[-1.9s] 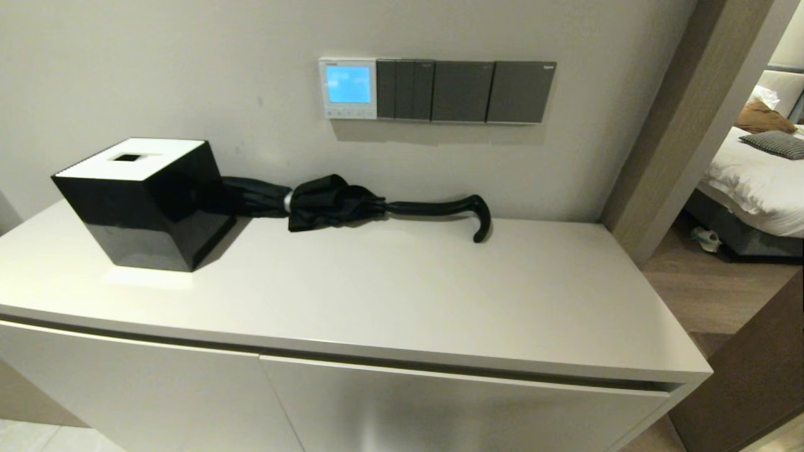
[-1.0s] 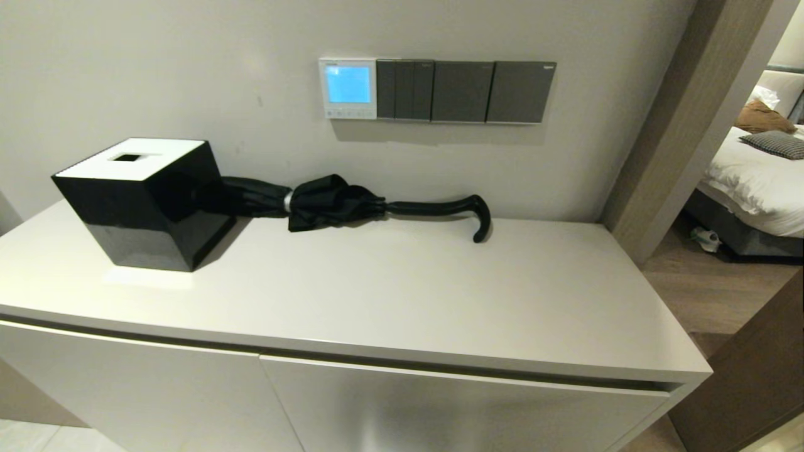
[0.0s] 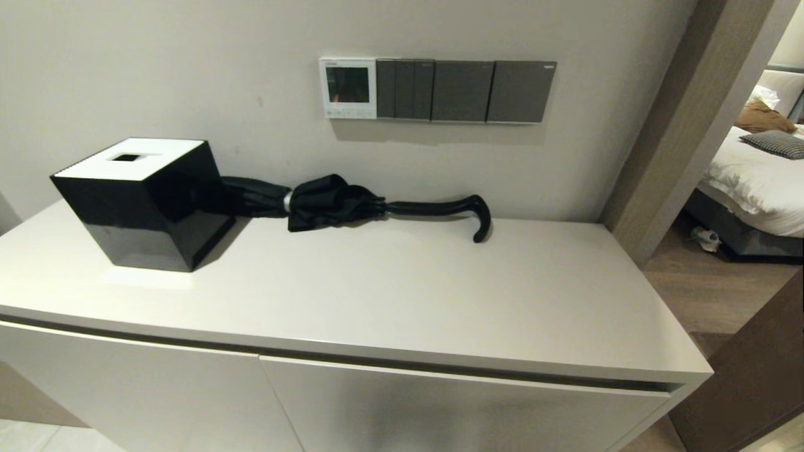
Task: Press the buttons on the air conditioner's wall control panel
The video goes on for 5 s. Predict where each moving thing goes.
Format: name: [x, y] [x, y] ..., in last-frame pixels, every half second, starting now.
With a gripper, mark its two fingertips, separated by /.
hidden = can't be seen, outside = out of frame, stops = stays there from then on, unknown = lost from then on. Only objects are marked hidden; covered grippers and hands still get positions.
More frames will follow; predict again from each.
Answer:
black robot gripper: outside [117, 87]/[122, 90] [222, 85]/[227, 87] [295, 92]/[300, 93] [329, 105]/[334, 106] [358, 115]/[363, 117] [362, 115]/[367, 116] stops

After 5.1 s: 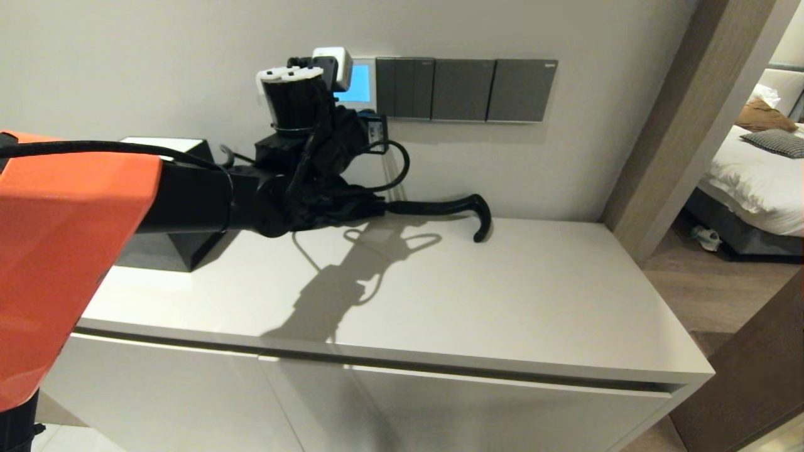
black robot gripper: [366, 113]/[371, 113] [362, 111]/[367, 111] [361, 111]/[366, 111] [363, 114]/[368, 114] [364, 117]/[369, 117] [365, 116]/[370, 116] [365, 114]/[370, 114] [362, 114]/[367, 114] [358, 115]/[363, 115] [352, 113]/[357, 113] [335, 115]/[340, 115]

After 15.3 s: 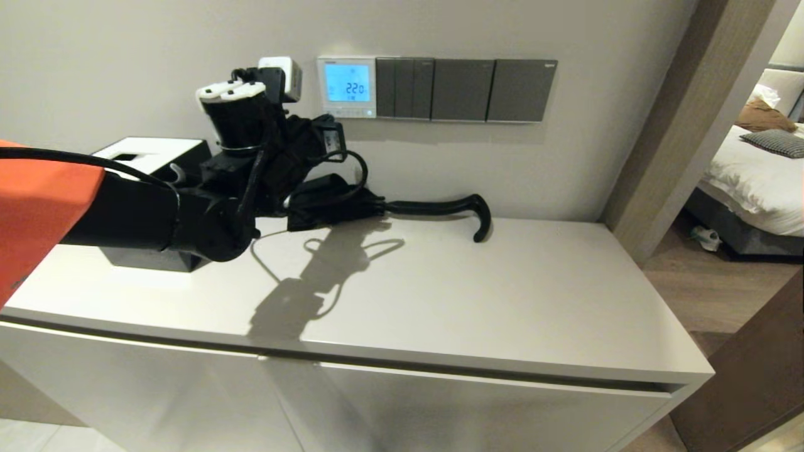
black robot gripper: [329, 118]/[334, 118] [313, 119]/[318, 119] [288, 124]/[293, 124] [180, 124]/[186, 127] [6, 138]/[13, 146] outside outside outside outside outside outside

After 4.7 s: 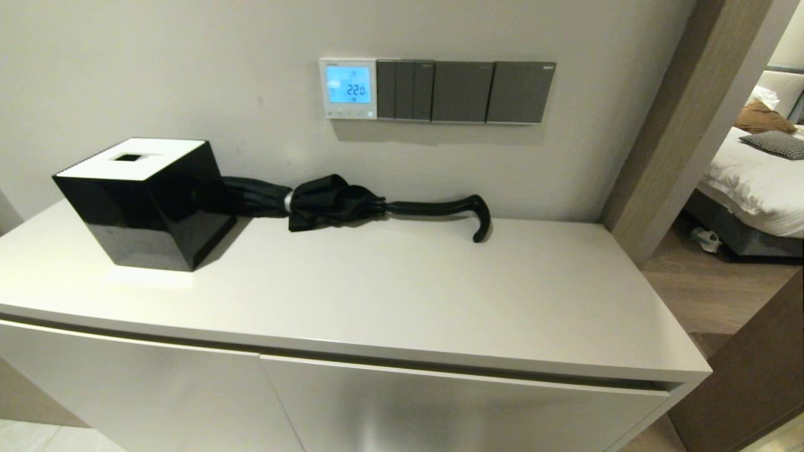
black robot gripper: outside outside outside outside outside outside [44, 229]/[50, 235] [114, 198]/[120, 203] [210, 157]/[216, 160] [282, 136]/[288, 139] [338, 130]/[344, 131]

